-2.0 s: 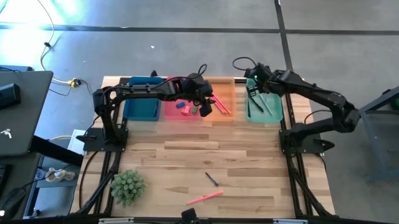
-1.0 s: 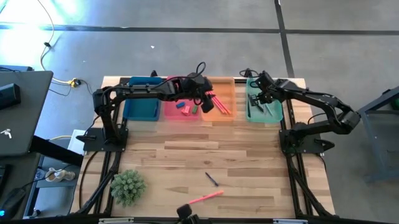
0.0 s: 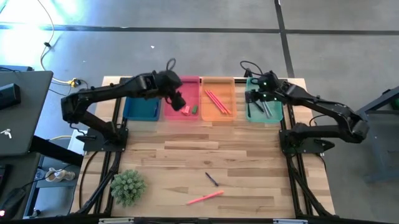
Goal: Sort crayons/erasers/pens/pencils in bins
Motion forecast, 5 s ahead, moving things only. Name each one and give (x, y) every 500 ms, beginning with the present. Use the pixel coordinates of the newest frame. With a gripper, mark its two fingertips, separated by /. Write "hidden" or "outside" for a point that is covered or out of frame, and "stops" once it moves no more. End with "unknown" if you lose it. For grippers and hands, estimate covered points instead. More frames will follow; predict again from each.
robot's left gripper: (178, 88)/(181, 93) (177, 103)/(179, 108) (174, 111)/(176, 116) (174, 111)/(176, 116) (174, 111)/(176, 116) (174, 112)/(177, 117) (175, 117)/(177, 121) (176, 120)/(178, 125) (176, 121)/(178, 126) (176, 121)/(178, 125) (171, 120)/(174, 125)
robot's right gripper: (249, 96)/(253, 95) (229, 99)/(232, 97) (221, 107)/(225, 104) (216, 126)/(219, 121) (212, 144)/(213, 138) (216, 168)/(216, 161) (218, 186)/(216, 179) (221, 194)/(219, 188) (221, 196)/(219, 190) (221, 196)/(220, 191) (222, 195)/(222, 194)

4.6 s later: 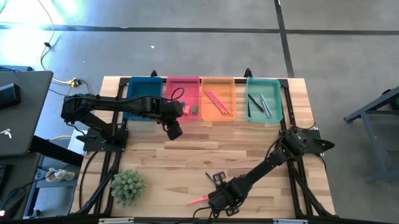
pink pencil: (206, 198) (207, 192) (207, 186) (210, 171) (218, 145) (228, 115) (226, 110) (223, 105) (223, 103) stops
robot's left gripper: (176, 121)/(178, 125) (171, 120)/(173, 124) (171, 120)/(173, 124) (170, 120)/(173, 124) (171, 119)/(173, 124) (184, 116)/(185, 121) (186, 115)/(187, 120) stops
robot's right gripper: (221, 196)/(220, 192) (224, 194)/(224, 193) (224, 187)/(224, 186) (224, 169)/(224, 169) (233, 148)/(233, 147) (232, 116)/(232, 116) (226, 97)/(227, 97) (222, 108)/(223, 108) (224, 111)/(225, 111) (223, 111)/(226, 110) (222, 108)/(226, 107)

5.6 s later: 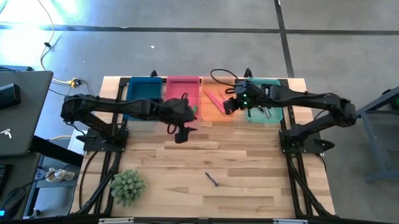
dark blue crayon: (212, 179) (212, 179) (212, 179) (212, 179) (212, 179) (212, 179) (212, 179) (213, 179) (213, 179) (211, 176) (200, 163)
robot's left gripper: (197, 119)/(197, 129) (203, 126)/(202, 137) (209, 141)/(207, 152) (212, 155)/(210, 165) (211, 159)/(209, 169) (210, 165)/(208, 174) (212, 172)/(208, 180) (211, 174)/(208, 181) (209, 178)/(209, 178) (208, 177)/(207, 177) (199, 165)/(199, 165)
robot's right gripper: (225, 104)/(229, 102) (230, 108)/(233, 106) (235, 110)/(239, 108) (236, 109)/(240, 107) stops

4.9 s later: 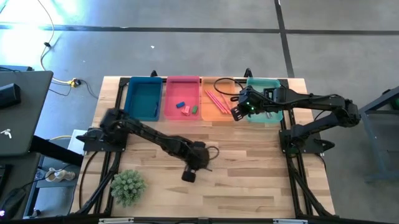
dark blue crayon: (204, 168) (181, 142) (172, 113) hidden hidden hidden hidden hidden hidden (156, 104) (156, 104)
robot's left gripper: (202, 168)/(202, 168) (187, 144)/(187, 144) (174, 114)/(174, 114) (157, 94)/(158, 94) (148, 93)/(148, 94) (150, 99)/(150, 99) (151, 100)/(153, 101) (154, 96)/(158, 99) (165, 95)/(168, 99) (165, 116)/(166, 120) (161, 126)/(161, 128)
robot's right gripper: (237, 108)/(241, 106) (237, 108)/(241, 106) (236, 108)/(240, 106) (236, 107)/(240, 105) (237, 105)/(241, 103) (237, 104)/(241, 103) (237, 103)/(241, 102) (237, 103)/(242, 101) (234, 98)/(238, 96) (225, 90)/(228, 87) (237, 77)/(241, 74)

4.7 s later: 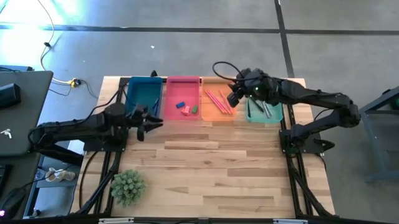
robot's left gripper: (164, 121)/(164, 124) (160, 128)/(160, 128) (159, 129)/(159, 129) (159, 128)/(159, 128) (159, 128)/(159, 129) (159, 123)/(159, 123) stops
robot's right gripper: (227, 85)/(231, 82) (248, 72)/(252, 69) (270, 74)/(274, 72) (263, 92)/(265, 90) (258, 104)/(260, 102) (255, 109)/(257, 107) (255, 111)/(257, 109) stops

